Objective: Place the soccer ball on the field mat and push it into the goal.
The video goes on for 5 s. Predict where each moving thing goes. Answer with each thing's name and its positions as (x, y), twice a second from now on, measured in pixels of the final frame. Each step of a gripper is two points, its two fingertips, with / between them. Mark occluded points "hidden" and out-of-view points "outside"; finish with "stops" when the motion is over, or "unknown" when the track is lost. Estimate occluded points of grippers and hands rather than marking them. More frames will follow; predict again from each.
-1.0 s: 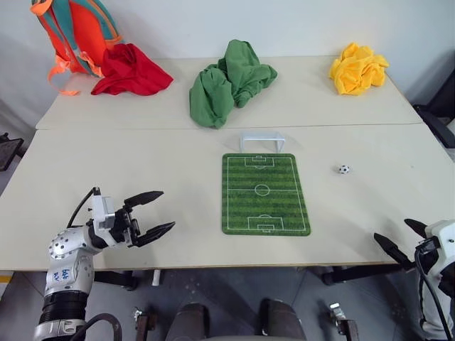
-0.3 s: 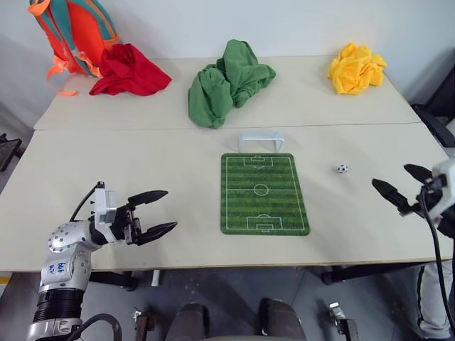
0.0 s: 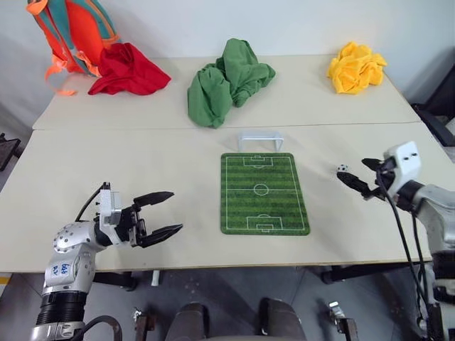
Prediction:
small soccer ball: (343, 169) (338, 167) (337, 167) (310, 184) (277, 207) (256, 224) (255, 222) (257, 221) (257, 221) (258, 217) (259, 165)
left gripper: (174, 193)/(183, 225) (169, 202)/(181, 234) (168, 199)/(179, 230) (171, 200)/(181, 233) (174, 204)/(183, 237) (175, 206)/(184, 240) (175, 204)/(184, 237) (176, 201)/(186, 233) (179, 200)/(188, 233) (178, 203)/(187, 236) (178, 193)/(188, 227)
right gripper: (336, 173)/(361, 161) (316, 170)/(338, 160) (326, 169)/(334, 163) (301, 186)/(307, 178) (270, 212)/(272, 201) (250, 230)/(251, 218) (248, 229)/(250, 217) (250, 228)/(251, 211) (250, 217)/(250, 206) (250, 227)/(251, 222) (274, 150)/(275, 148)

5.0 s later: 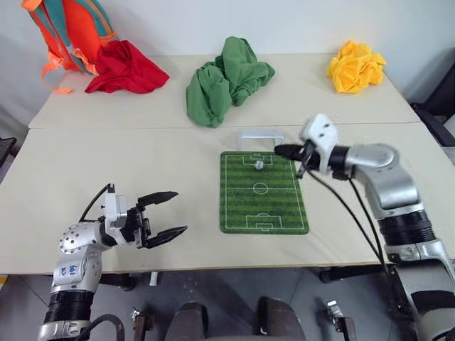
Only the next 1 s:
small soccer ball: (259, 165) (259, 136) (257, 136)
left gripper: (178, 193)/(188, 227) (177, 187)/(188, 217) (154, 184)/(167, 210)
right gripper: (274, 150)/(275, 148) (309, 173)/(309, 171) (333, 209)/(343, 184)

